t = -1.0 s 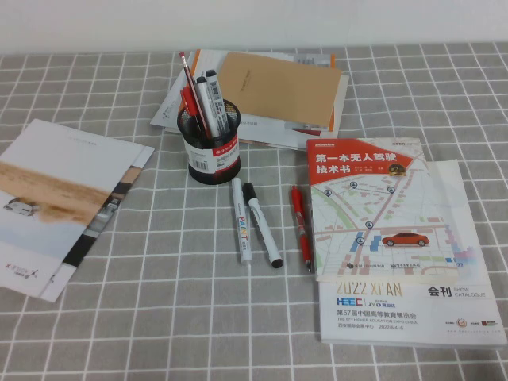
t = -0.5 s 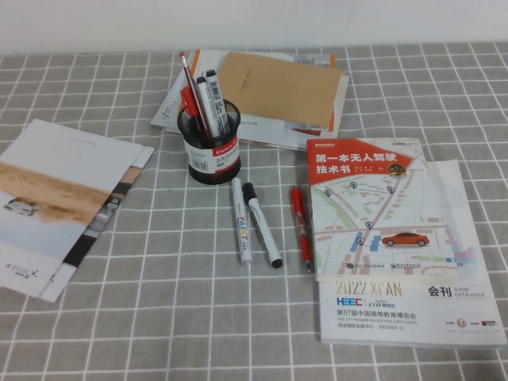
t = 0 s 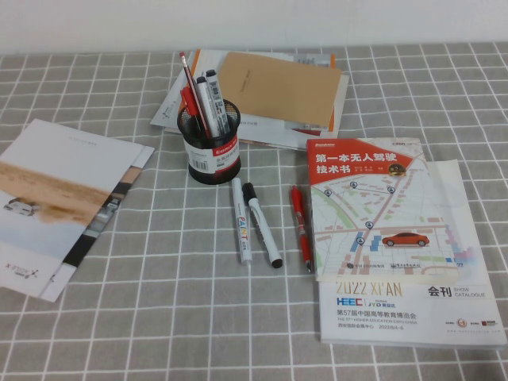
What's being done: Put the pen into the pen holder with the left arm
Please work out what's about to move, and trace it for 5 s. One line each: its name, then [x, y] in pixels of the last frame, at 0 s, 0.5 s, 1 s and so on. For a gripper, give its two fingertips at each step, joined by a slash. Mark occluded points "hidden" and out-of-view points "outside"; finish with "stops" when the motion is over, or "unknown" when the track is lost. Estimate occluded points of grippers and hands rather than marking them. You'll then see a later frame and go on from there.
white paint marker: [241, 221] [241, 221] [241, 221] [241, 221] [241, 221] [241, 221] [241, 221] [237, 224] [226, 229] [240, 160] [201, 49]
white marker with black cap: [263, 225] [263, 225] [263, 225] [263, 225] [263, 225] [263, 225] [263, 225] [268, 225] [281, 224] [287, 224] [287, 224]
robot's left gripper: outside outside outside [58, 293]/[58, 293] [194, 228]/[194, 228] [249, 223]/[249, 223] [237, 220]/[256, 223] [231, 226]/[249, 228] [229, 233]/[236, 234] [236, 164]/[244, 167] [195, 78]/[204, 80]

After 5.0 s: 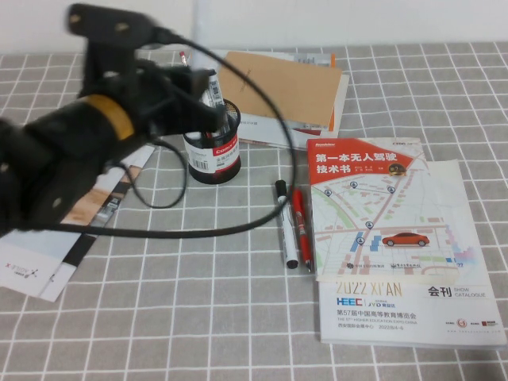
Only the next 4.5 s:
white paint marker: [201, 49] [176, 44] [197, 46] [207, 72] [211, 85] [211, 114] stops
robot's left gripper: [195, 78]/[204, 80] [181, 59]/[188, 59] [200, 53]/[207, 53] [210, 82]/[216, 82] [212, 96]/[218, 97] [206, 89]/[224, 90] [182, 67]/[182, 67] [68, 170]/[68, 170] [61, 212]/[62, 212] outside

